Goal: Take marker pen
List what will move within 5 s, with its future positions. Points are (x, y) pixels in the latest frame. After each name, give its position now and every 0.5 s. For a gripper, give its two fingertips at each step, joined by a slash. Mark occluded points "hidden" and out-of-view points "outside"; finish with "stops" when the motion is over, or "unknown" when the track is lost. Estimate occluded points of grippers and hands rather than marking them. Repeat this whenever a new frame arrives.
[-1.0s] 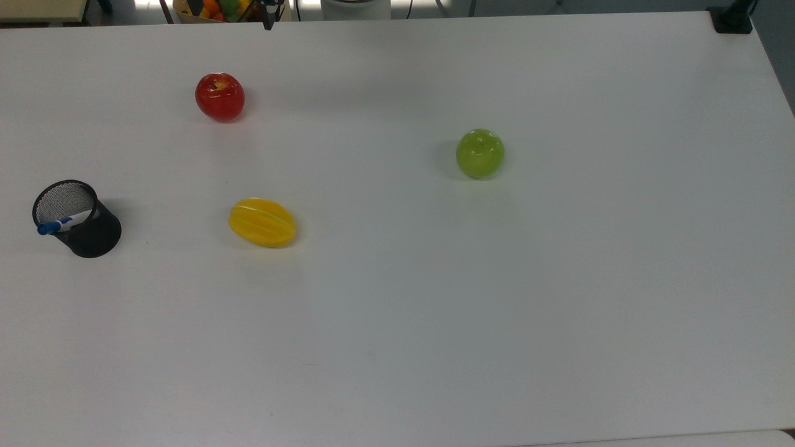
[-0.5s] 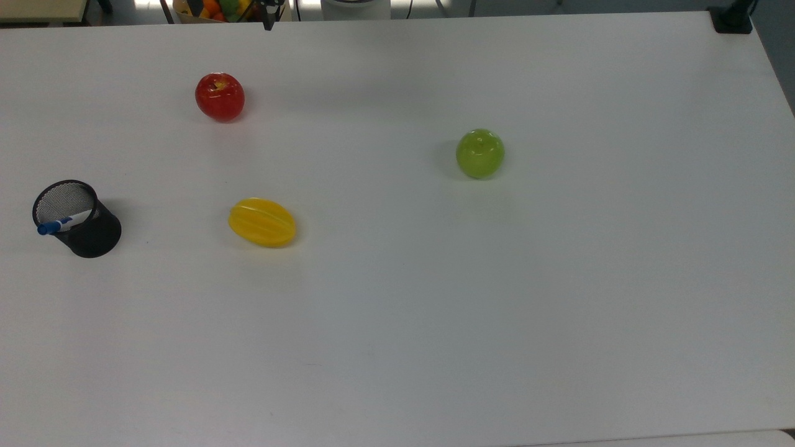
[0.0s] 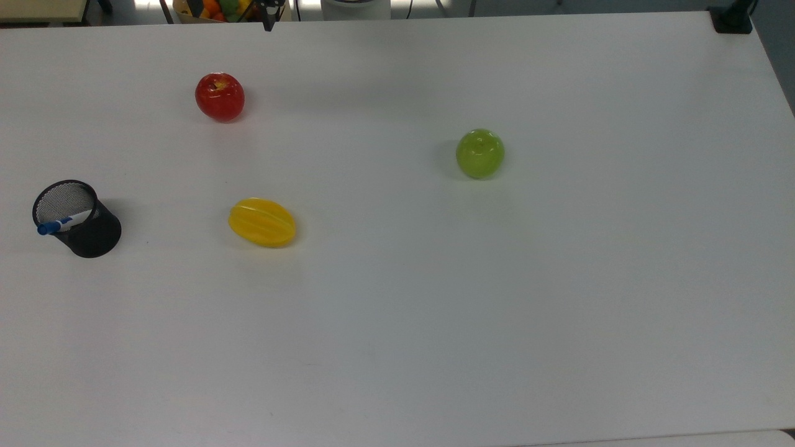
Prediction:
blue and white marker pen: (72, 221) (72, 221) (72, 221) (72, 221) (72, 221) (72, 221) (72, 221) (70, 221) (63, 220) (54, 219) (2, 187)
gripper: (201, 15)/(267, 27) (194, 24)/(260, 37) (186, 100)/(249, 114) (134, 163)/(193, 184) (45, 199)/(97, 226) (20, 203)/(68, 229) (10, 203)/(57, 227) (27, 224)/(54, 236) (34, 229)/(44, 234) (22, 228)/(32, 232) outside

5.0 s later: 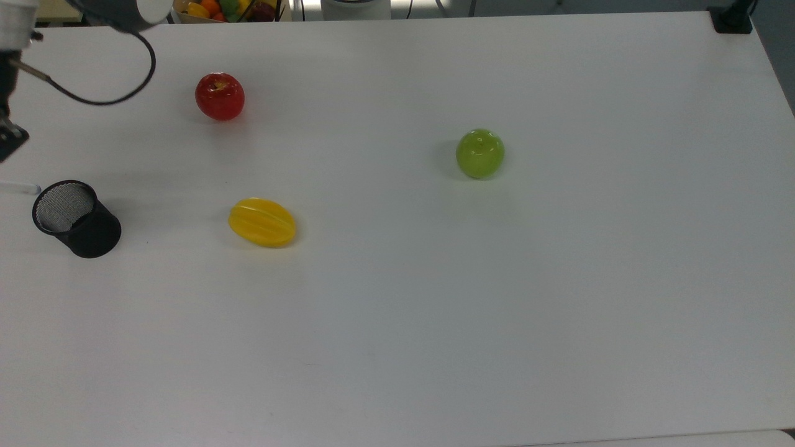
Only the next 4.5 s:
blue and white marker pen: (1, 186) (45, 157) (185, 100) (272, 88) (309, 104) (331, 129) (345, 151) (347, 159) (352, 159) (354, 159)
gripper: outside outside/(6, 156) (166, 105)/(177, 107) (270, 118)/(281, 118) (312, 132)/(322, 132) (332, 155)/(342, 155) (344, 185)/(354, 185) (326, 187)/(370, 189) (275, 124)/(334, 130) (236, 47)/(299, 55)

